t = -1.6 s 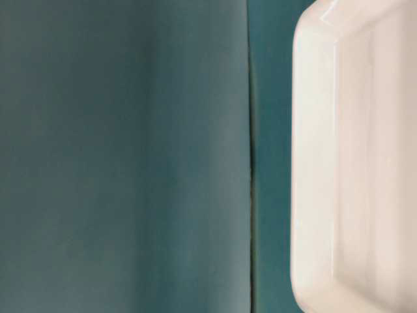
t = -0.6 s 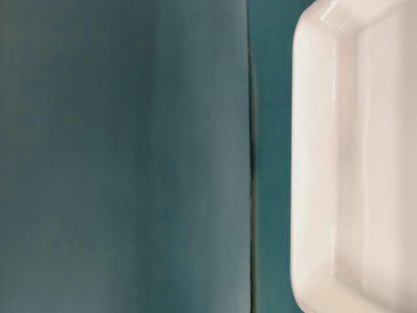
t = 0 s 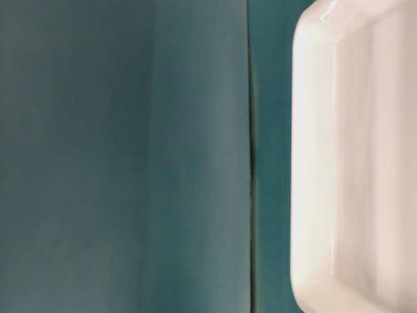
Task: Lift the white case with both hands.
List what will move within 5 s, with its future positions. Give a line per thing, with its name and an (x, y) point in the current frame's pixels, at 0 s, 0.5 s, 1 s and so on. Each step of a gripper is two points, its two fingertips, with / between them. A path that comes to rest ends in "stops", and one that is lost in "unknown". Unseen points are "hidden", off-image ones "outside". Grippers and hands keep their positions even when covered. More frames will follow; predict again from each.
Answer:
white plastic case: (362, 158) (362, 158) (362, 158) (362, 158) (362, 158) (362, 158) (361, 158) (361, 158) (351, 158) (317, 157) (233, 160)
right gripper: outside outside outside outside outside (323, 9)/(319, 11) (343, 9)/(338, 10) (355, 3)/(349, 4) (357, 4)/(351, 5) outside outside

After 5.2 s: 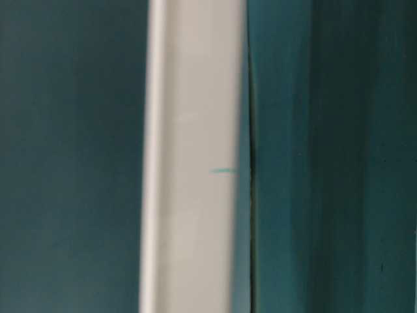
white plastic case: (190, 162) (97, 154) (24, 147) hidden hidden hidden hidden (176, 151) (264, 157) (321, 158) (346, 158)
right gripper: outside outside outside outside outside outside outside outside outside (298, 3)/(168, 10) (325, 3)/(196, 12)

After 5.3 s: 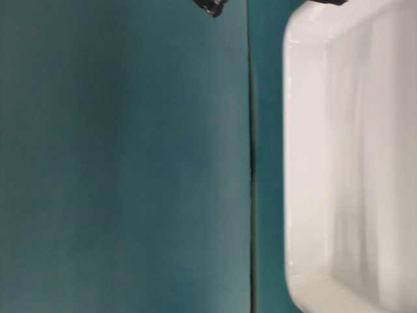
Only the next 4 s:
right gripper: (345, 3)/(216, 14) (355, 3)/(227, 17) (362, 7)/(246, 13) (362, 5)/(245, 13) (184, 1)/(180, 3) (183, 1)/(150, 9) outside outside outside

